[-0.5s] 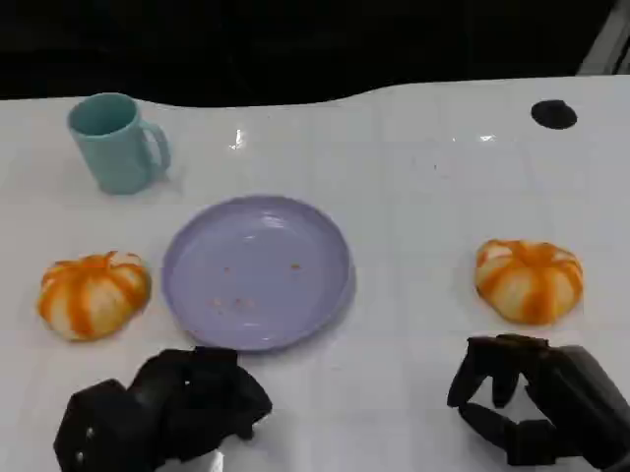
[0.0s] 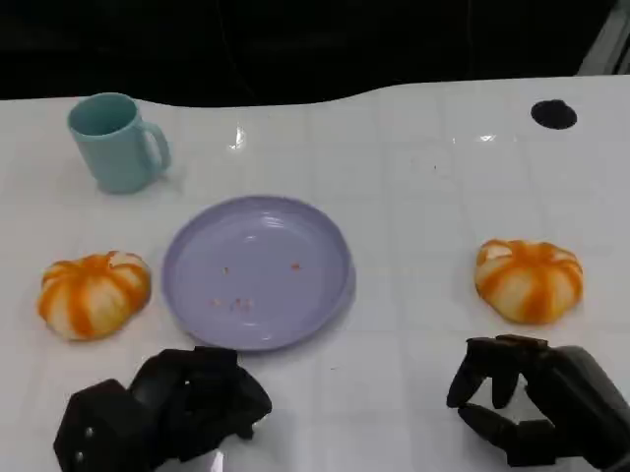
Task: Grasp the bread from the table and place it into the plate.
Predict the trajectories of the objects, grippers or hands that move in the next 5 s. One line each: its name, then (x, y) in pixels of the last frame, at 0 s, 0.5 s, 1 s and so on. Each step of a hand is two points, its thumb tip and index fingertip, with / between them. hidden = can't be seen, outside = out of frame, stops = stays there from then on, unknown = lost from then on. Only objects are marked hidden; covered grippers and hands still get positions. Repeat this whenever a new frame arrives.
orange-striped round bread: (529, 281) (529, 281) (529, 281) (529, 281) (529, 281) (529, 281) (529, 281) (529, 281) (528, 278) (495, 270) (462, 261)
right robot hand: (461, 408)/(450, 404) (459, 404)/(439, 380) (457, 399)/(428, 356) (475, 379)/(443, 279) (490, 361)/(457, 250) (503, 344)/(469, 236) (516, 327)/(481, 222) (527, 321)/(492, 227) (532, 313)/(498, 254) (498, 309)/(468, 252) (465, 306)/(438, 251)

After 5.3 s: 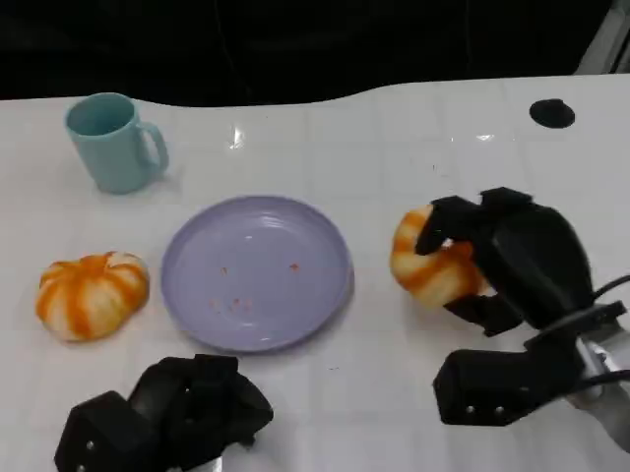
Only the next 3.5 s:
orange-striped round bread: (442, 256) (381, 266) (321, 275) (260, 285) (256, 296) stops
right robot hand: (445, 304)/(419, 250) (392, 302)/(362, 240) (340, 301)/(305, 230) (287, 299)/(248, 220) (324, 316)/(285, 216) (380, 350)/(342, 263) (431, 383)/(404, 350) (458, 406)/(441, 405)

